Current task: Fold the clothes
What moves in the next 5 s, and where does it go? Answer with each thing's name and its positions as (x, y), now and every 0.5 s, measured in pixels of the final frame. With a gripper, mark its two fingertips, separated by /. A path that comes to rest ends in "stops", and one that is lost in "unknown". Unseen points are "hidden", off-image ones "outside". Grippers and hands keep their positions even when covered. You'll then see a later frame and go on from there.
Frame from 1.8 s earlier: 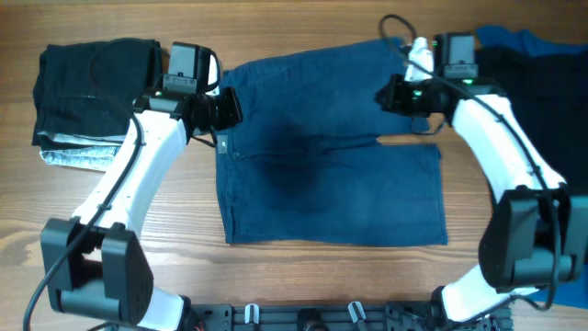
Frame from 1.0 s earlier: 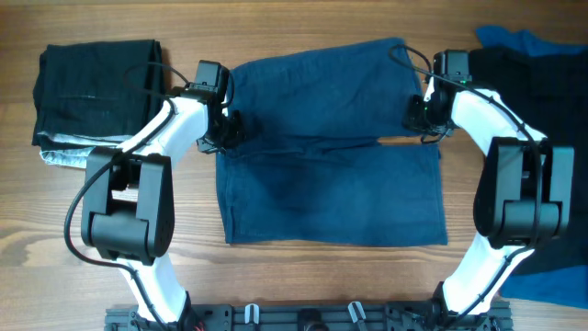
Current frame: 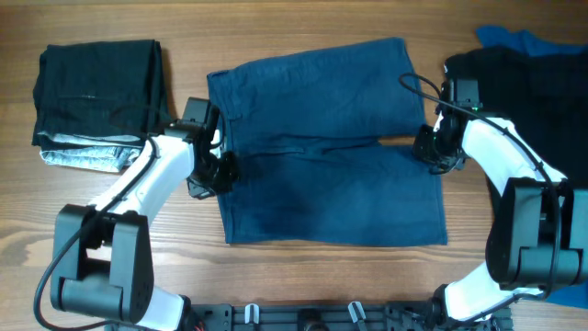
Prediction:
robot's left gripper: (231, 189)/(231, 189) (227, 211)/(230, 211) (239, 235)/(250, 233) (224, 214)/(248, 208) (214, 210)/(244, 203) (213, 210)/(245, 202) (210, 211)/(248, 202) (214, 240)/(250, 221) (227, 252)/(252, 232) (217, 240)/(240, 220) (218, 243)/(240, 224)
robot's right gripper: (421, 155)/(430, 159) (425, 145)/(437, 149) (441, 173)/(457, 182) (424, 219)/(444, 235) (424, 220)/(437, 236) (424, 225)/(440, 247) (428, 228)/(429, 230) stops

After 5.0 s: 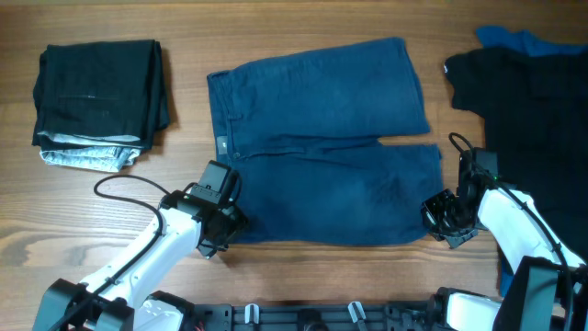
blue shorts: (327, 147) (327, 147) (327, 147) (327, 147) (325, 143) (324, 130) (324, 111) (321, 100) (316, 99) stops
robot's left gripper: (218, 243)/(240, 224) (226, 238)/(245, 224) (232, 249)/(252, 233) (239, 240)/(239, 240) (234, 240)/(234, 239) (227, 189)/(227, 189) (219, 122)/(219, 122) (208, 86)/(208, 86) (200, 83)/(201, 83) (199, 77)/(224, 59) (218, 85)/(223, 84)
robot's right gripper: (426, 225)/(429, 229) (426, 224)/(429, 229) (426, 223)/(429, 228) (427, 224)/(427, 224) (432, 217)/(432, 217) (453, 158)/(453, 158) (451, 108)/(451, 108) (421, 70)/(421, 70) (394, 58)/(394, 58) (369, 43)/(404, 49) (377, 86)/(378, 86)

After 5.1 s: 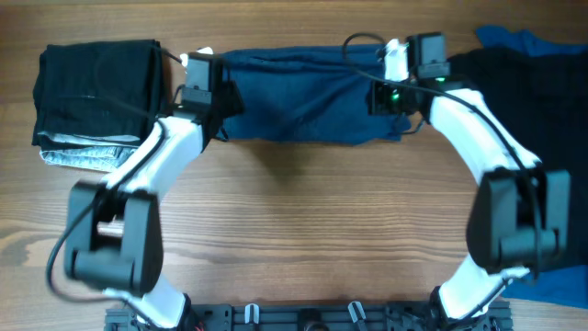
blue shorts: (313, 96) (310, 109) (336, 142) stops
robot's left gripper: (224, 96)/(229, 95) (231, 132)/(231, 132) (246, 157)/(246, 157) (260, 107)/(260, 107) (252, 100)/(252, 100) (250, 100)/(250, 100) (246, 114)/(246, 114) (238, 90)/(238, 90) (236, 103)/(240, 103) (236, 84)/(236, 84) (270, 96)/(271, 96)
robot's right gripper: (366, 101)/(366, 101) (376, 151)/(376, 151) (415, 166)/(415, 166) (397, 121)/(397, 121) (365, 105)/(366, 105) (376, 76)/(377, 76) (395, 98)/(395, 98) (420, 86)/(425, 86) (396, 151)/(398, 151) (392, 133)/(393, 134) (329, 165)/(330, 165)

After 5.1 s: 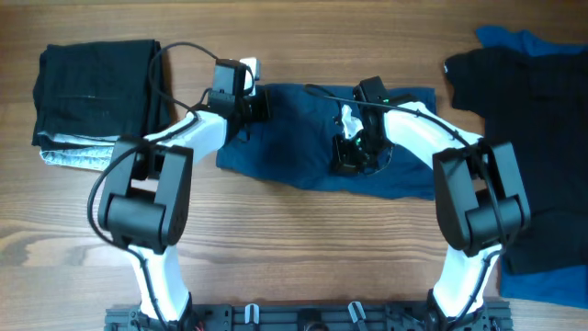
robot's left gripper: (268, 101)/(269, 101) (217, 97)/(256, 92) (212, 104)/(237, 103) (260, 79)/(260, 79) (241, 78)/(242, 78) (232, 128)/(239, 127) (232, 127)/(238, 126) (227, 128)/(244, 123) (207, 115)/(237, 114) (213, 117)/(242, 117) (234, 119)/(236, 119)
robot's right gripper: (330, 172)/(331, 172) (329, 142)/(334, 142) (339, 142)/(346, 141) (341, 139)/(350, 138) (342, 138)/(350, 138) (409, 150)/(412, 151) (407, 192)/(407, 192) (436, 125)/(472, 150) stops

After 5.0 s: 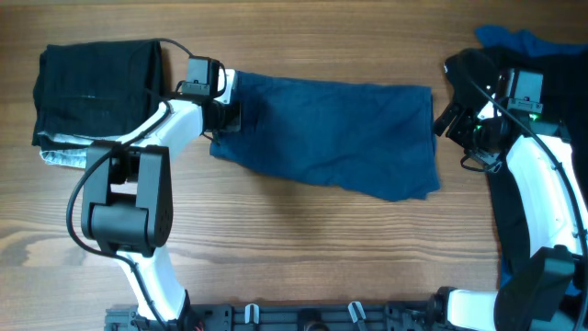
blue shorts: (327, 135) (323, 131) (314, 126) (308, 134) (308, 134) (326, 145) (338, 152) (337, 153) (336, 153) (329, 148) (317, 140)
robot's left gripper: (234, 119)/(236, 119) (230, 108)/(231, 108) (237, 85)/(239, 85) (226, 71)/(233, 70) (189, 105)/(223, 103) (208, 151)/(238, 144) (224, 137)/(266, 133) (217, 128)/(257, 126) (234, 128)/(256, 127) (246, 132)/(247, 132) (249, 96)/(250, 96)
robot's right gripper: (436, 125)/(472, 150) (430, 128)/(456, 149) (318, 147)/(318, 147) (289, 143)/(290, 143) (327, 174)/(328, 174) (364, 158)/(365, 159) (371, 158)/(372, 158) (371, 160)/(373, 161) (370, 160)/(374, 161) (357, 137)/(358, 137) (304, 159)/(305, 159)

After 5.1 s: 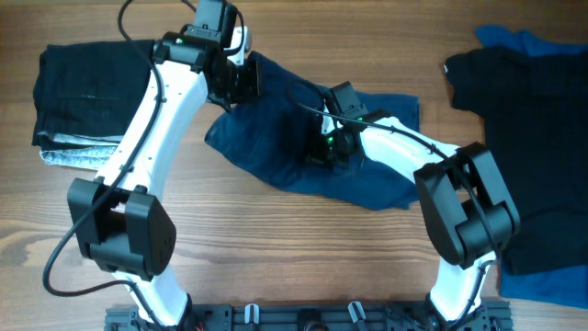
blue shorts: (315, 138) (309, 122) (306, 120) (303, 117) (310, 110) (320, 102) (322, 100) (319, 102) (313, 106) (319, 109) (327, 115)
robot's left gripper: (253, 91)/(254, 91) (254, 75)/(254, 75) (245, 78)/(246, 78) (246, 78)/(247, 78) (252, 72)/(253, 72) (263, 61)/(264, 61) (277, 58)/(277, 58) (279, 58)/(280, 57) (276, 54)/(277, 53) (276, 55)/(277, 55) (312, 66)/(313, 66)
robot's right gripper: (303, 160)/(303, 160) (302, 171)/(302, 171) (329, 95)/(329, 95) (298, 100)/(298, 100) (366, 139)/(367, 139) (355, 185)/(356, 185) (389, 150)/(389, 150) (331, 115)/(332, 115) (272, 142)/(272, 142) (388, 157)/(388, 157) (422, 156)/(423, 156)

